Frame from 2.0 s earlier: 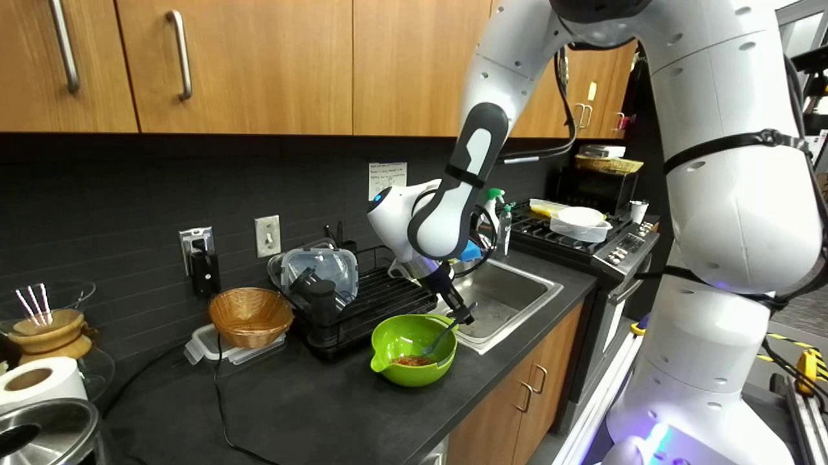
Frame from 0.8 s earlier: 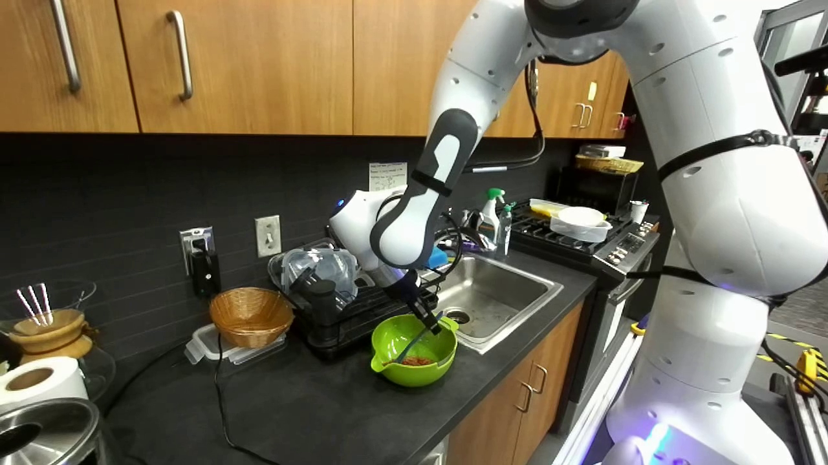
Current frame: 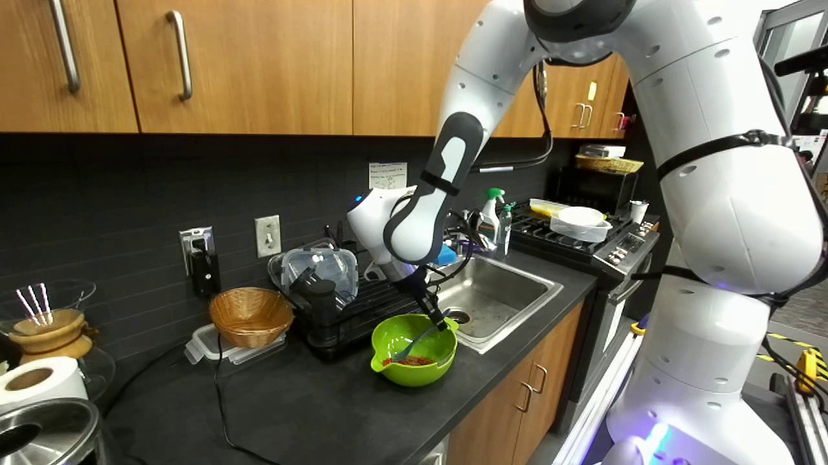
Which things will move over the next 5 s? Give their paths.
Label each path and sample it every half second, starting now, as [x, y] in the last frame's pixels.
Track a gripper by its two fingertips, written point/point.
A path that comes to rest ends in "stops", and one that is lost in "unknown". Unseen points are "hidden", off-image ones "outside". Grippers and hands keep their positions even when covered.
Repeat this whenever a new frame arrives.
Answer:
dark grey spoon: [415, 341] [431, 339] [435, 340] [438, 336] [437, 337] [427, 340] [415, 340] [403, 340] [401, 340] [399, 341] [408, 341]
gripper: [440, 323]/[443, 327] [455, 324]/[458, 328] [459, 322]/[462, 326] [463, 319]/[466, 323] [459, 320]/[462, 324] [449, 321]/[452, 324] [440, 323]/[443, 326] [420, 324]/[422, 328] [417, 323]/[420, 326] [420, 324]/[423, 328] [424, 320]/[427, 324]

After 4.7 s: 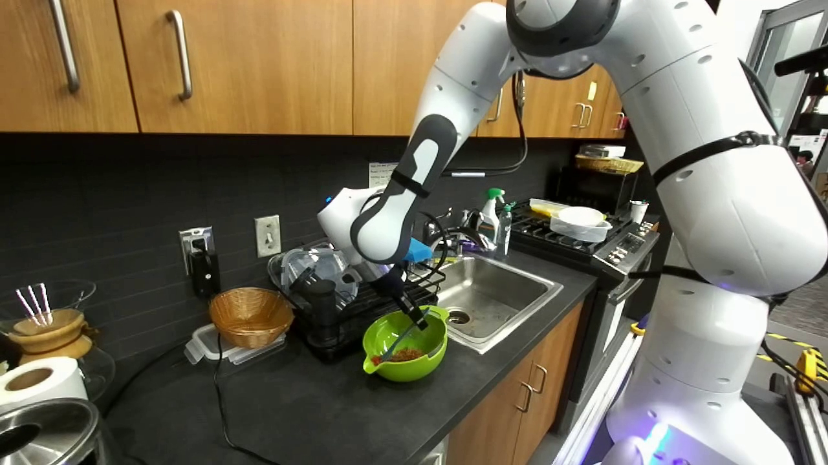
dark grey spoon: [399, 341] [416, 342] [434, 342] [433, 342] [429, 342] [420, 341] [411, 340] [411, 338] [414, 336] [417, 334] [430, 337]
gripper: [421, 322]/[424, 326] [433, 322]/[436, 326] [451, 326]/[454, 329] [455, 325]/[458, 329] [450, 325]/[453, 328] [441, 317]/[444, 321] [437, 316]/[439, 320] [435, 314]/[438, 318] [440, 310]/[442, 314] [443, 312]/[446, 316] [453, 320]/[456, 324]

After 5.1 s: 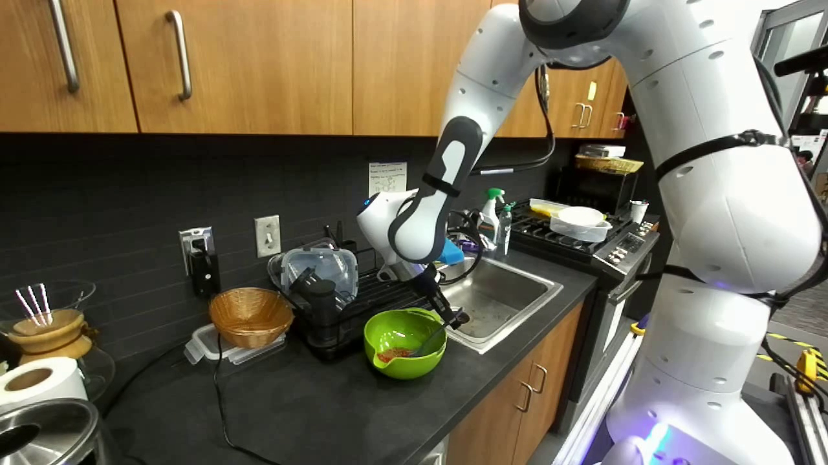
dark grey spoon: [432, 337] [428, 341] [419, 341] [406, 336] [408, 331] [414, 326] [421, 330] [424, 334] [414, 337] [405, 339] [413, 331]
gripper: [454, 321]/[456, 325] [448, 325]/[451, 329] [442, 320]/[445, 324] [433, 313]/[436, 317] [435, 310]/[438, 314] [441, 307]/[443, 311] [445, 310]/[447, 314] [449, 315]/[452, 319] [442, 316]/[445, 320] [432, 310]/[435, 314] [439, 306]/[441, 309]

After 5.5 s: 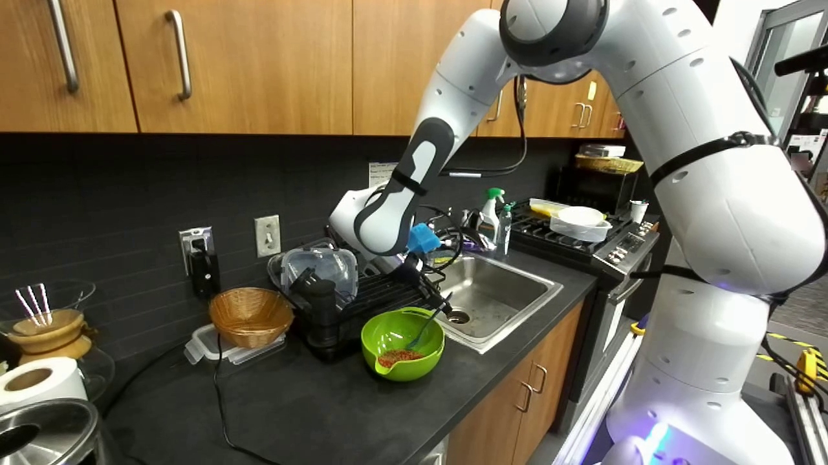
dark grey spoon: [423, 328] [422, 333] [411, 336] [416, 333] [419, 338] [409, 340] [405, 337] [409, 336] [409, 338] [413, 341] [420, 338]
gripper: [447, 307]/[449, 310] [444, 316]/[447, 319] [433, 311]/[435, 315] [439, 311]/[441, 314] [442, 319]/[444, 323] [429, 320]/[431, 324] [428, 317]/[430, 321] [434, 319]/[436, 323] [432, 323]/[434, 326] [436, 325]/[438, 329] [444, 319]/[446, 323]

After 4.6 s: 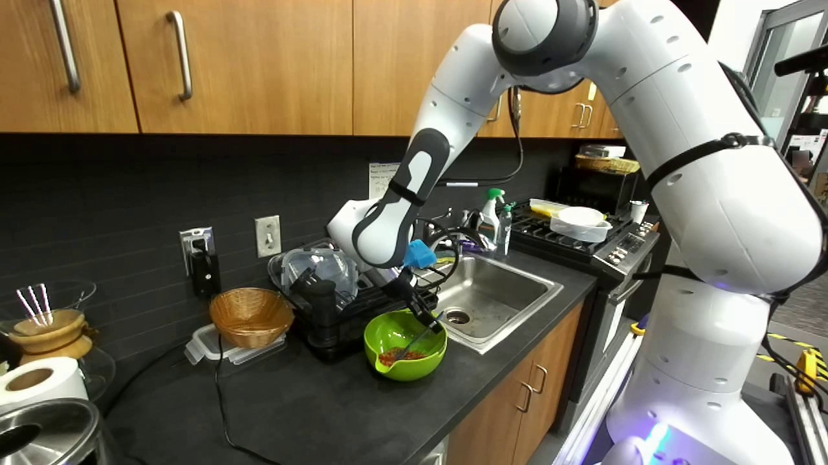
dark grey spoon: [414, 341] [422, 337] [430, 334] [437, 331] [432, 334] [420, 336] [414, 336] [423, 333] [431, 332] [430, 335] [414, 337]
gripper: [437, 325]/[439, 329] [444, 317]/[446, 320] [449, 310]/[451, 314] [459, 311]/[461, 314] [454, 314]/[456, 318] [441, 319]/[443, 322] [434, 310]/[436, 313] [444, 309]/[446, 312] [456, 314]/[457, 317] [451, 317]/[453, 320] [433, 319]/[434, 322]

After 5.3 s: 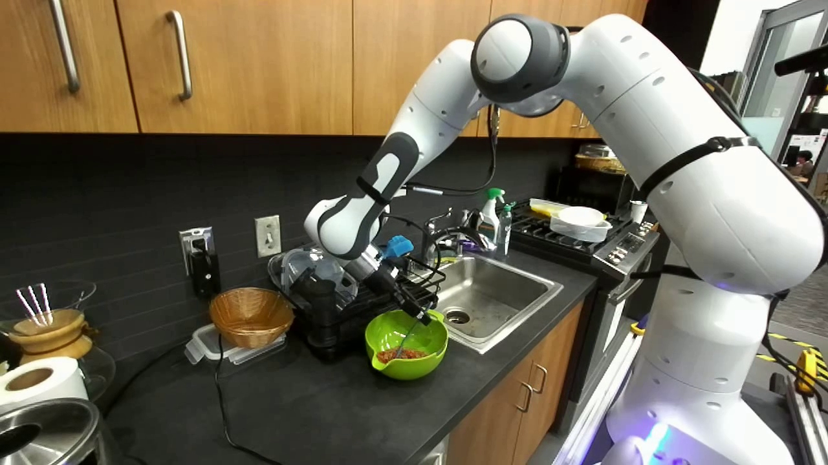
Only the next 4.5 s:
dark grey spoon: [405, 336] [411, 332] [420, 332] [430, 333] [437, 335] [428, 335] [425, 335] [426, 334] [419, 335] [412, 336]
gripper: [427, 318]/[429, 321] [432, 320]/[433, 322] [437, 318]/[438, 321] [450, 315]/[452, 317] [458, 320]/[459, 322] [447, 323]/[449, 326] [443, 318]/[444, 320] [452, 314]/[453, 317] [449, 323]/[451, 325] [433, 320]/[435, 323]

